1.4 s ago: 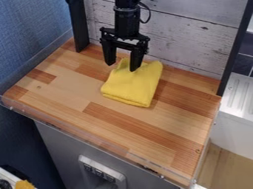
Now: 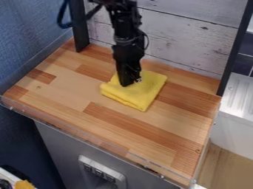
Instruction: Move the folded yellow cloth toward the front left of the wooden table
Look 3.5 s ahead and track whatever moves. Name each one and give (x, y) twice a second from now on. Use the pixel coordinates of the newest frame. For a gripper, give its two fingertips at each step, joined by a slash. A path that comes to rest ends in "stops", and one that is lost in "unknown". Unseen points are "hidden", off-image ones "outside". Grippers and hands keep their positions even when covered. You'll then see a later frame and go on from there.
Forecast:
folded yellow cloth: (134, 89) (121, 94) (109, 99) (101, 100) (97, 100) stops
black robot gripper: (123, 84)/(126, 86) (109, 91)/(112, 93) (95, 99)/(98, 100) (84, 96)/(92, 99) (75, 86)/(91, 91) (61, 74)/(80, 80) (46, 62)/(70, 69) (41, 60)/(64, 67)

